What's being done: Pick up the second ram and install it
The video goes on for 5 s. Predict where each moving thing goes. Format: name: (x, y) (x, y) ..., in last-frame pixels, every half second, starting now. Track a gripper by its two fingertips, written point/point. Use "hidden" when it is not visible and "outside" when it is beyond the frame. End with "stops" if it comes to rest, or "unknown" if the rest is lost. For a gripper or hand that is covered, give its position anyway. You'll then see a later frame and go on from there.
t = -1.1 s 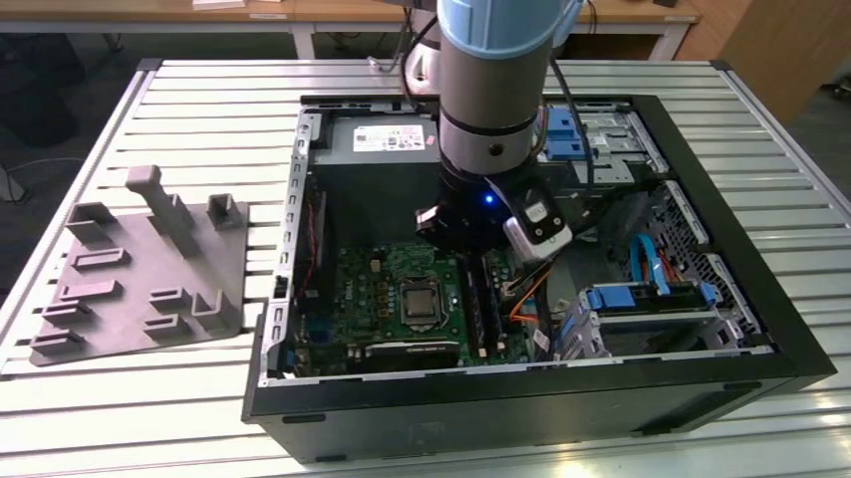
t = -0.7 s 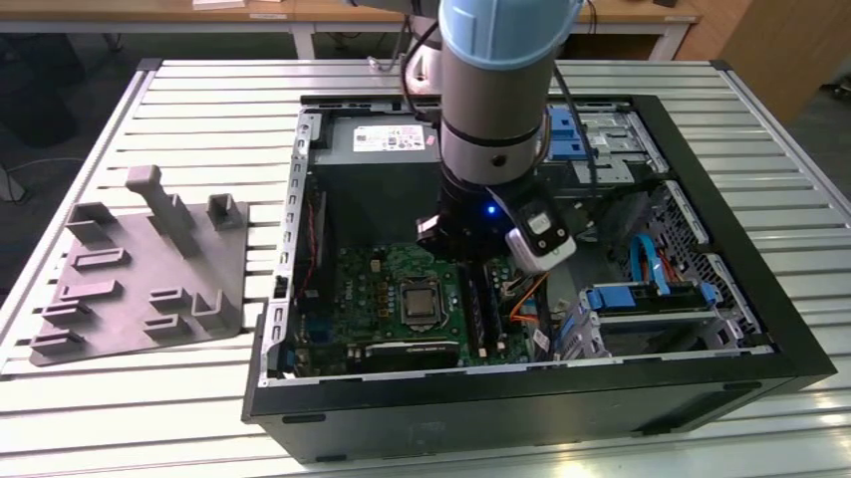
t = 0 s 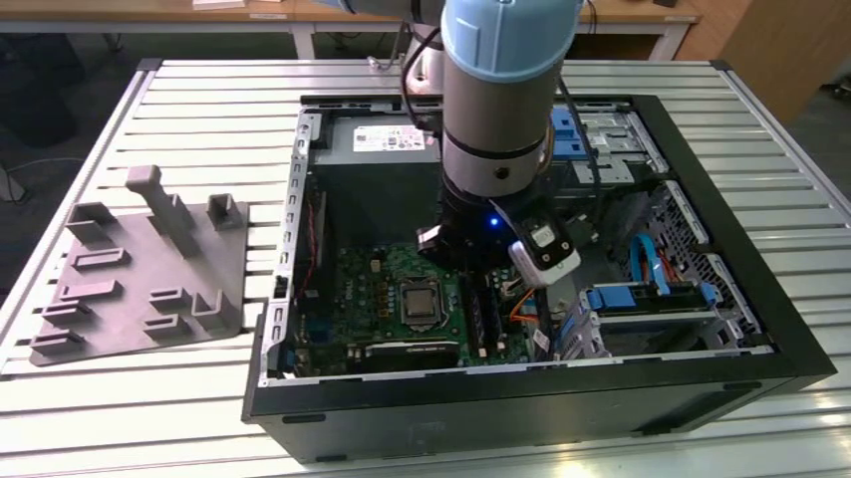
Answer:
gripper: (478, 287)/(478, 287) (479, 288)/(479, 288) (480, 283)/(480, 283) (482, 290)/(482, 290) (484, 305)/(484, 305) (484, 312)/(484, 312) (483, 314)/(483, 314) (483, 315)/(483, 315) stops

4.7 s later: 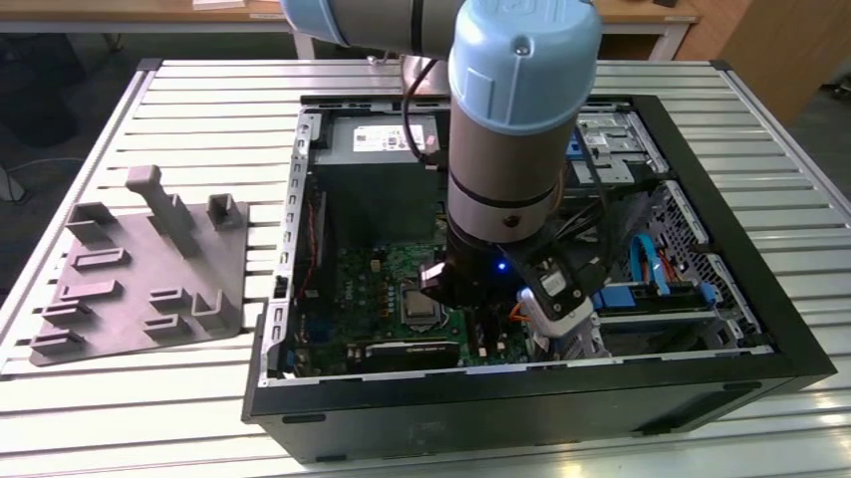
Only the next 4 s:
gripper: (483, 320)/(482, 320) (482, 322)/(482, 322) (483, 318)/(483, 318) (484, 312)/(484, 312) (482, 295)/(481, 295) (480, 283)/(480, 283) (481, 276)/(481, 276) (483, 267)/(483, 267) (484, 264)/(484, 264)

